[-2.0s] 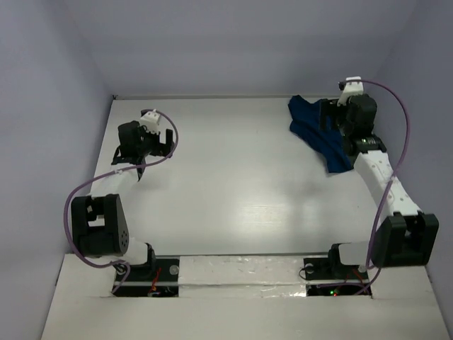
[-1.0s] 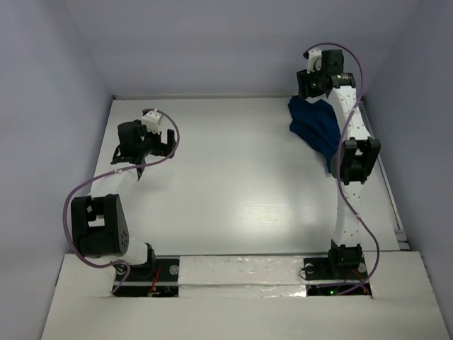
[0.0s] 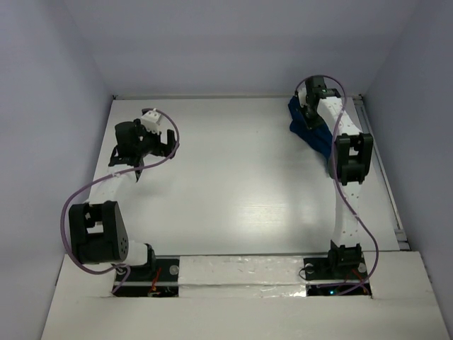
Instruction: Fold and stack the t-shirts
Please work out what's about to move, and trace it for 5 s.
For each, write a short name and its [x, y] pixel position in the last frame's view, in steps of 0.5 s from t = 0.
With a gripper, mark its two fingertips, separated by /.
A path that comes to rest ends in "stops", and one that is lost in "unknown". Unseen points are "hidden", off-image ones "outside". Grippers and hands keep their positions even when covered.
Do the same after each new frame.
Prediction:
blue t-shirt with cartoon print: [322, 130] [313, 127] [283, 129] [270, 174] [285, 214] [290, 228] [290, 228] [290, 228] [291, 228] [289, 227] [287, 226]
right gripper: [304, 115]/[310, 130] [303, 109]/[305, 111] [296, 67]/[298, 71] [320, 73]/[324, 79] [288, 109]/[299, 126] [270, 141]/[286, 159] [259, 170]/[278, 186] [248, 199]/[271, 212] [262, 205]/[270, 210] [268, 202]/[271, 204] [268, 195]/[271, 197]

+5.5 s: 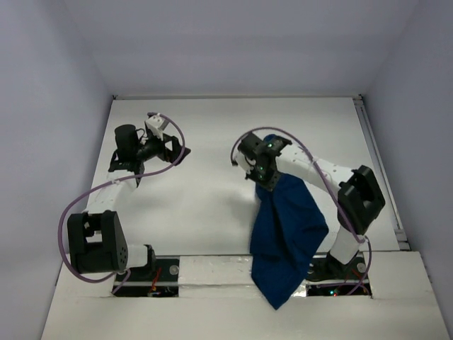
blue t-shirt with cartoon print: [285, 225] [283, 220] [284, 214] stops
left gripper: [175, 137]/[177, 164] [214, 136]/[211, 161] [252, 133]/[246, 156] [274, 133]/[265, 154] [275, 137]/[265, 155] [275, 141]/[264, 157] [267, 154]/[253, 168] [264, 115]/[259, 155] [281, 137]/[272, 157] [289, 140]/[273, 152] [282, 145]/[270, 154]
right gripper: [268, 188]/[271, 190] [286, 172]/[289, 174] [311, 166]/[314, 168] [324, 163]/[327, 166] [325, 164]/[328, 167] stops

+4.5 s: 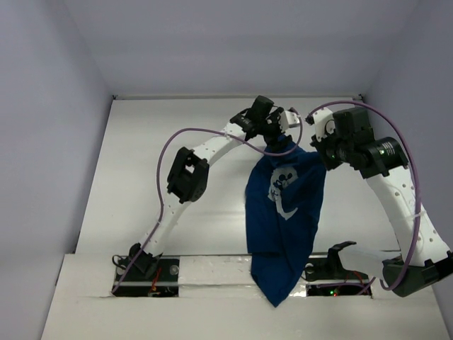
blue t-shirt with cartoon print: [285, 210] [285, 210] [284, 209] [271, 181] [274, 158] [270, 171] [266, 183] [262, 189] [247, 176] [244, 174] [243, 174]
left gripper: [290, 140]/[273, 152] [282, 144]/[270, 154] [272, 147]/[269, 149] [245, 89]/[243, 91] [233, 79]/[232, 81] [228, 89]/[227, 92] [223, 99]/[222, 102] [213, 114]/[212, 117] [189, 122]/[186, 125] [184, 125]/[181, 127] [183, 130]/[180, 133]
right gripper: [325, 167]/[328, 170] [324, 167]/[327, 170] [323, 167]/[326, 170] [313, 156]/[316, 160] [331, 107]/[331, 111] [313, 97]/[314, 100] [294, 87]/[296, 90] [270, 86]/[272, 89] [261, 90]/[267, 112] [258, 172]/[266, 176] [244, 210]/[253, 216]

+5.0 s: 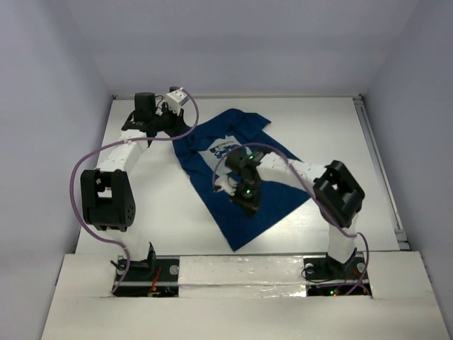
blue t-shirt with cartoon print: [243, 174] [243, 174] [242, 174] [236, 181] [231, 186] [231, 186] [231, 186] [231, 186] [231, 186] [229, 185] [226, 180]
left gripper: [183, 130]/[180, 133] [181, 132]/[178, 135] [171, 160]/[168, 162] [157, 178]/[154, 181] [139, 198]/[136, 200] [170, 114]/[163, 142] [205, 137]/[195, 154] [218, 139]/[207, 158] [210, 142]/[202, 154] [196, 141]/[193, 144] [179, 118]/[176, 120]
right gripper: [244, 210]/[253, 216] [239, 229]/[247, 235] [259, 217]/[267, 222] [270, 200]/[273, 203] [269, 176]/[272, 178] [270, 179]/[273, 181] [270, 178]/[273, 180] [269, 178]/[272, 180] [268, 179]/[271, 181] stops

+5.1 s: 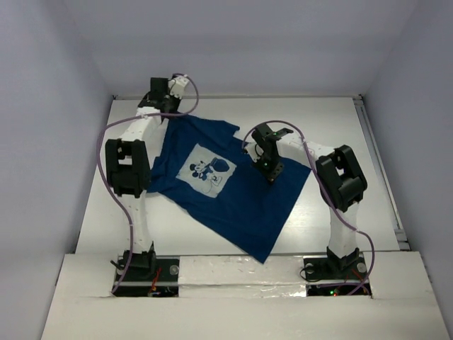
left gripper: [176, 113]/[173, 115] [162, 132]/[159, 134] [182, 95]/[173, 119] [201, 129]/[191, 140] [204, 137]/[194, 143] [199, 140]/[195, 142] [198, 125]/[195, 127] [197, 108]/[192, 114] [193, 95]/[179, 117] [188, 87]/[176, 112] [189, 108]/[180, 126]
right gripper: [270, 182]/[273, 184] [268, 181]/[271, 183] [269, 181]/[272, 183] [269, 182]/[272, 184] [268, 183]/[271, 185] [268, 183]/[271, 185] [268, 183]/[271, 186] [268, 183]/[270, 185] [270, 179]/[273, 182] [278, 166]/[281, 168] [277, 163]/[280, 166]

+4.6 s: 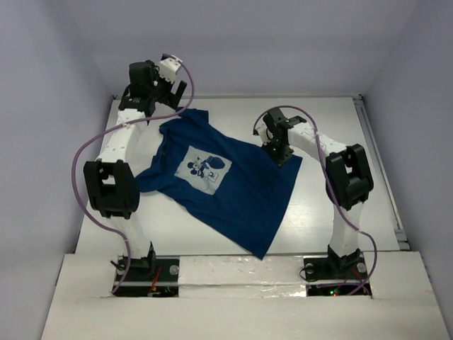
left gripper: [184, 83]/[173, 109] [191, 115]/[182, 130] [198, 139]/[191, 145] [207, 136]/[202, 139] [217, 133]/[213, 135] [240, 140]/[235, 142] [272, 155]/[264, 157] [281, 163]/[276, 165] [289, 156]/[282, 159] [251, 156]/[245, 159] [212, 157]/[208, 159]
right gripper: [277, 165]/[280, 167] [277, 163]/[280, 165] [277, 160]/[280, 162] [278, 153]/[280, 155] [280, 146]/[283, 147] [291, 135]/[293, 137] [314, 124]/[316, 127] [329, 112]/[333, 118] [321, 115]/[327, 120] [295, 151]/[299, 154] [268, 186]/[272, 188]

